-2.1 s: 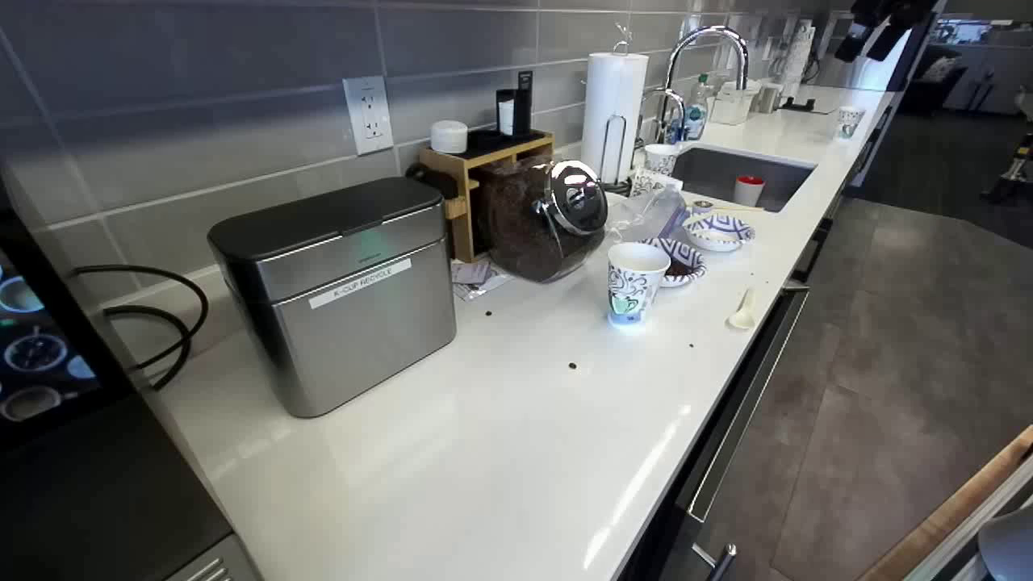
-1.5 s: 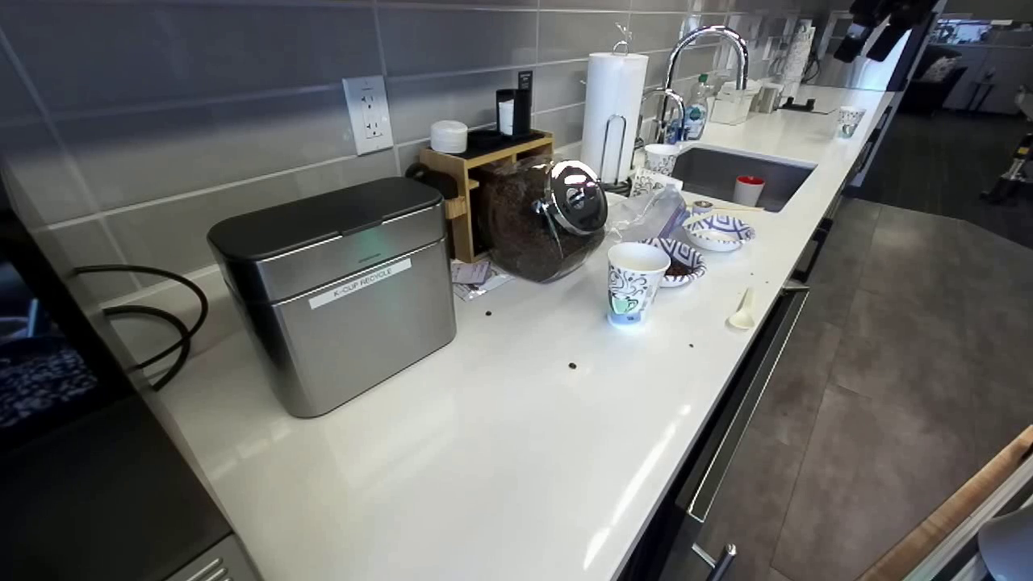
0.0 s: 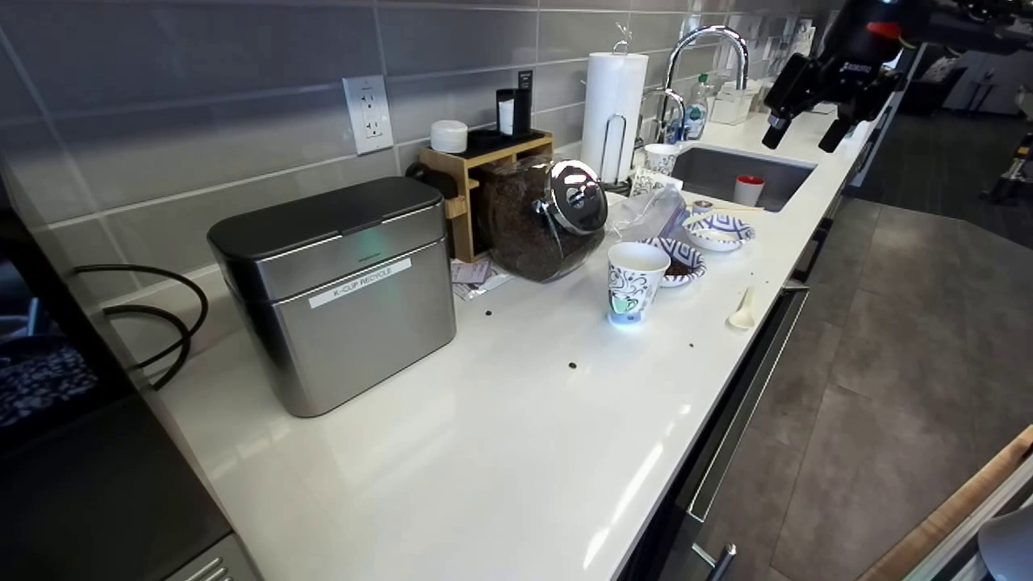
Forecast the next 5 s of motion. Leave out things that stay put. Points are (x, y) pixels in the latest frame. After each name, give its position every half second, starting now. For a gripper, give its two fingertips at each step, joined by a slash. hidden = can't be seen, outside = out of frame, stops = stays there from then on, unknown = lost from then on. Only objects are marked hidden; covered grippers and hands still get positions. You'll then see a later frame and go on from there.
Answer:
white plastic spoon: (743, 311) (743, 311) (743, 311) (743, 311) (743, 311) (743, 311) (743, 311) (743, 311) (743, 311) (747, 310) (763, 313)
gripper: (822, 149)/(770, 147) (812, 207)/(760, 208) (812, 253)/(756, 253) (818, 267)/(760, 265) (809, 273)/(752, 272) (801, 286)/(745, 284) (792, 297)/(736, 294) (782, 303)/(728, 298) (775, 304)/(726, 298) (761, 305)/(742, 303) (759, 304)/(751, 303)

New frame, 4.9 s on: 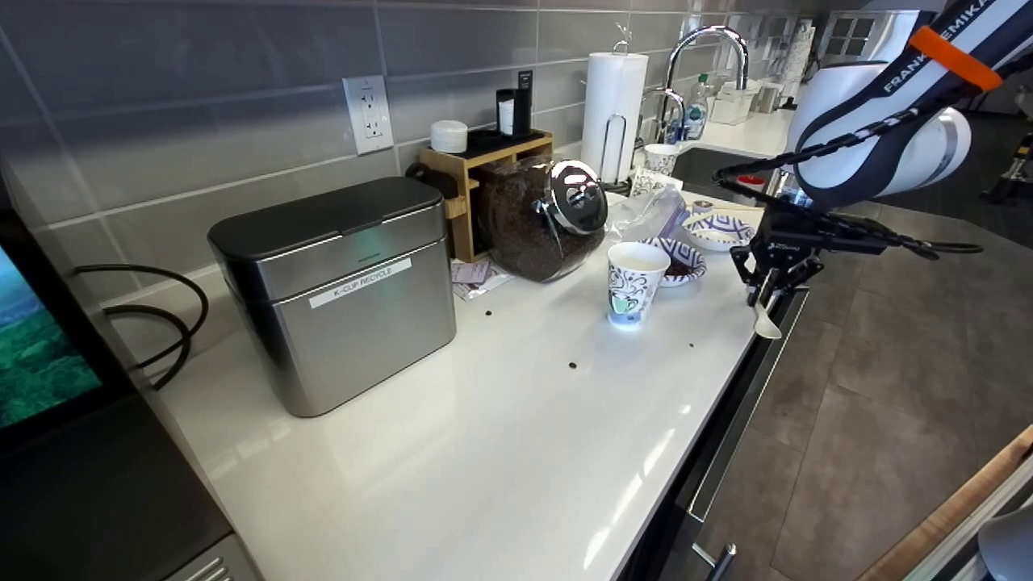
white plastic spoon: (763, 315) (763, 303) (772, 255) (751, 220) (738, 202) (731, 199) (716, 203) (705, 211) (693, 220) (678, 230) (665, 240)
gripper: (759, 304)/(751, 303) (759, 304)/(751, 302) (770, 263)/(762, 262) (756, 204)/(748, 202) (743, 199)/(735, 197) (740, 184)/(733, 182) (722, 191)/(715, 188) (718, 195)/(712, 193) (699, 188)/(693, 187) (677, 209)/(670, 208) (671, 220)/(665, 219)

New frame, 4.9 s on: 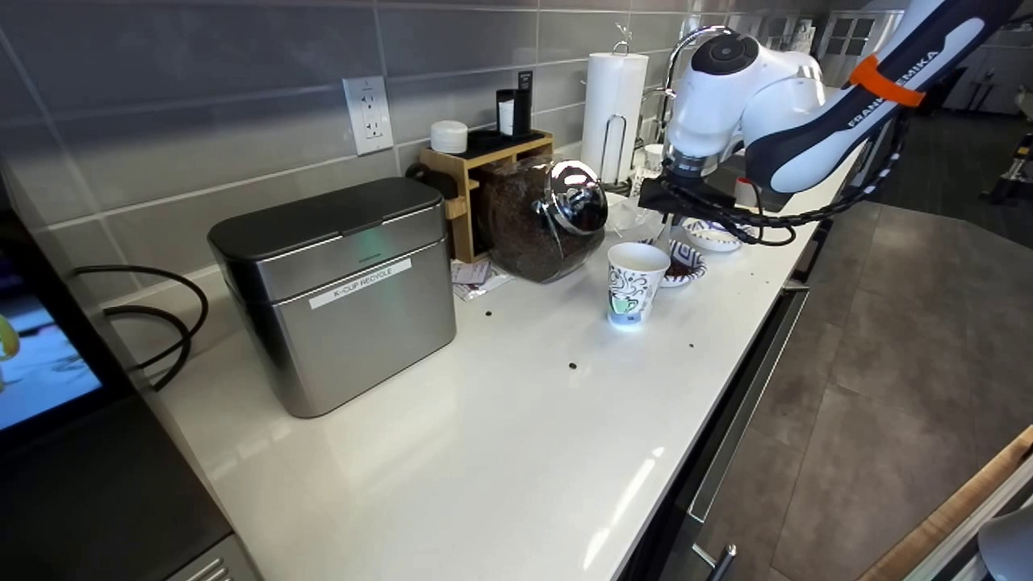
gripper: (671, 220)/(664, 219) (672, 219)/(665, 218) (670, 226)/(664, 225) (668, 226)/(661, 225) (666, 230)/(660, 229) (672, 238)/(665, 237) (675, 242)/(669, 240) (672, 242)/(666, 240) stops

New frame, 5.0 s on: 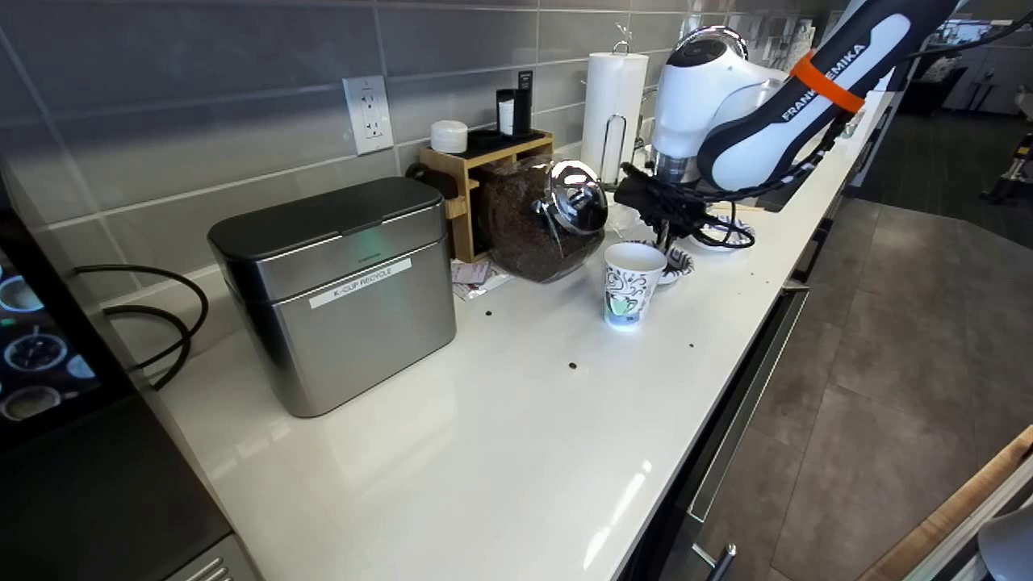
white plastic spoon: (657, 255) (655, 254) (653, 254) (656, 251) (673, 239) (682, 222) (671, 218) (658, 233) (651, 247) (647, 257) (648, 260)
patterned paper cup: (631, 284) (631, 284) (631, 284) (631, 284) (631, 284) (631, 284) (631, 284) (631, 284) (634, 285) (645, 289) (663, 296)
gripper: (666, 244)/(660, 242) (664, 244)/(658, 242) (658, 246)/(652, 244) (659, 248)/(653, 245) (687, 229)/(681, 227) (698, 208)/(692, 206) (685, 191)/(679, 189) (675, 195)/(668, 194) (676, 212)/(669, 211) (674, 223)/(667, 223) (673, 228)/(666, 227)

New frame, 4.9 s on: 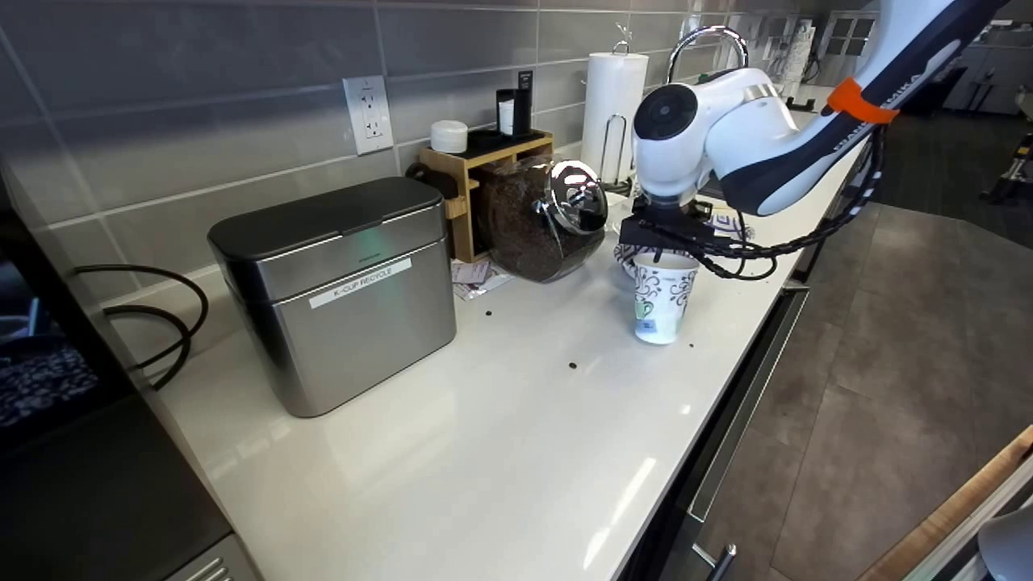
white plastic spoon: (647, 260) (651, 260) (654, 260) (659, 258) (664, 254) (666, 245) (667, 229) (670, 212) (673, 201) (674, 200) (669, 193)
gripper: (673, 227)/(666, 226) (670, 236)/(663, 235) (665, 245)/(658, 244) (665, 250)/(659, 248) (671, 251)/(665, 249) (674, 243)/(668, 241) (675, 228)/(669, 226) (678, 205)/(671, 204) (676, 192)/(669, 191) (677, 191)/(670, 190) (668, 182)/(660, 181)

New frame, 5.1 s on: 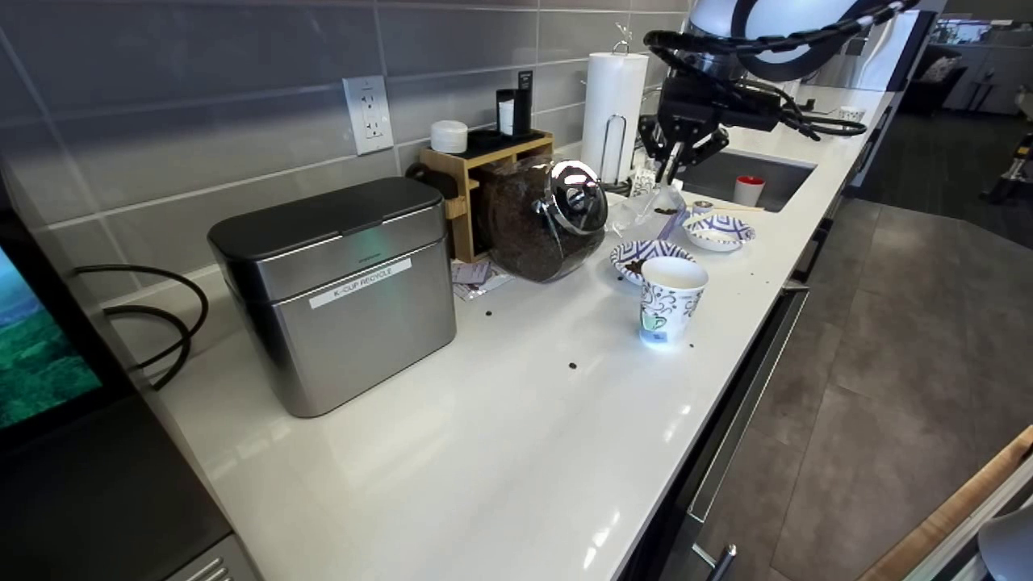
white plastic spoon: (667, 190) (685, 195) (696, 195) (687, 197) (678, 198) (676, 199) (675, 200) (676, 203) (675, 197) (682, 179) (689, 168)
gripper: (666, 180)/(659, 179) (683, 178)/(675, 177) (694, 171)/(685, 170) (686, 164)/(678, 163) (678, 165)/(669, 164) (672, 163)/(664, 163) (673, 160)/(664, 161) (673, 162)/(664, 162) (669, 155)/(660, 156) (672, 132)/(663, 135) (689, 113)/(679, 116)

